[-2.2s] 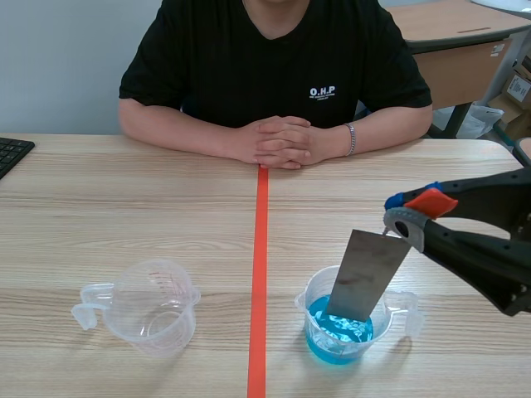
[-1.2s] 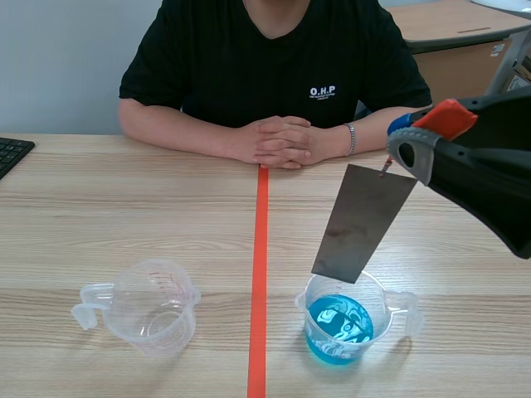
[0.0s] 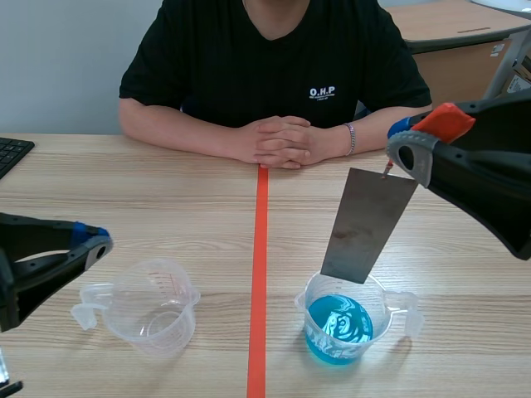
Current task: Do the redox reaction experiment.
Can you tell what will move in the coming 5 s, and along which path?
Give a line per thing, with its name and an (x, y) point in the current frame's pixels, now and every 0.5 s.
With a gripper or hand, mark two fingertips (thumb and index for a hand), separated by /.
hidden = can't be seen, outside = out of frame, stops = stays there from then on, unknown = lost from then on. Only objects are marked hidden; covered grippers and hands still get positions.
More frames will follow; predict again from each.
metal plate with red clip: (377, 208) (377, 208) (377, 208) (377, 208) (377, 208) (377, 208) (377, 208) (377, 208) (377, 208) (377, 209) (367, 200)
hand on the right: (274, 120)/(260, 129) (274, 120)/(260, 129) (274, 120)/(260, 129) (274, 120)/(260, 129) (274, 120)/(260, 129) (272, 116)/(256, 123) stops
robot's left gripper: (103, 236)/(103, 236) (241, 232)/(241, 232) (281, 252)/(281, 252) (282, 255)/(282, 255) (285, 260)/(285, 260) (285, 260)/(285, 260) (272, 259)/(272, 259) (146, 219)/(146, 219) outside outside outside

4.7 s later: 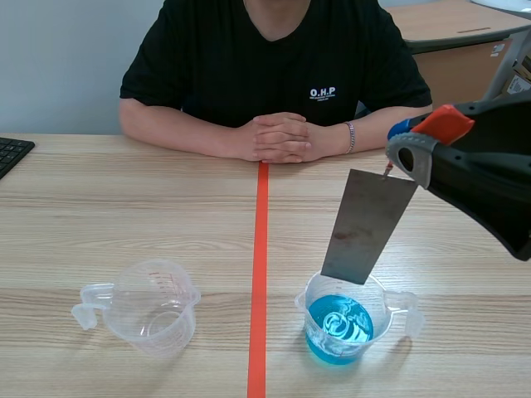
metal plate with red clip: (377, 209) (360, 193) (332, 179) (256, 170) (149, 164) (90, 189) (93, 204) (122, 223) (130, 253) (139, 276) (150, 268)
robot's right gripper: (409, 144)/(410, 141) (411, 122)/(412, 119) (354, 109)/(355, 105) (274, 86)/(275, 83) (138, 73)/(140, 69) (56, 112)/(58, 109) (61, 133)/(64, 130) (102, 166)/(104, 164) (122, 218)/(124, 216) (118, 257)/(134, 233) (93, 288)/(146, 214)

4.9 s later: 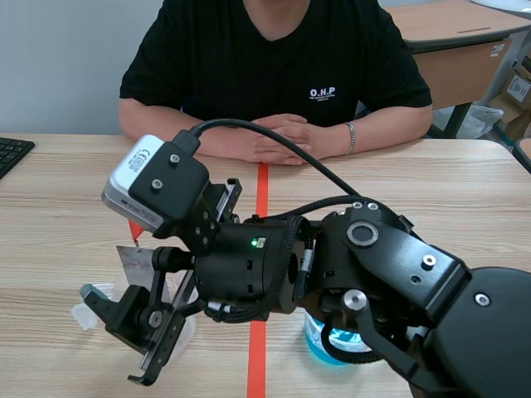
metal plate with red clip: (149, 273) (157, 249) (164, 236) (168, 259) stops
hand on the left: (283, 117)/(306, 121) (283, 117)/(306, 121) (283, 117)/(306, 121) (283, 117)/(306, 121) (283, 117)/(306, 121) (283, 117)/(307, 121) (284, 117)/(307, 121) (286, 114)/(310, 119) (292, 109)/(296, 128) (282, 113)/(285, 131) (239, 123)/(241, 133)
hand on the right: (272, 117)/(256, 123) (273, 117)/(256, 123) (273, 117)/(257, 123) (273, 117)/(258, 123) (273, 117)/(259, 124) (273, 117)/(259, 124) (273, 117)/(259, 124) (276, 114)/(260, 120) (276, 110)/(267, 117) (282, 54)/(278, 58) (284, 0)/(282, 0)
robot's left gripper: outside outside outside outside outside outside outside outside/(37, 246) (80, 188)/(124, 244) (113, 185)/(166, 242) (113, 184)/(166, 241)
robot's right gripper: (101, 285)/(146, 221) (80, 288)/(147, 199) (101, 203)/(178, 121) (129, 247)/(206, 163) (235, 241)/(316, 159) (361, 239)/(445, 169) (357, 249)/(447, 173) (358, 251)/(446, 175) (363, 245)/(454, 172) stops

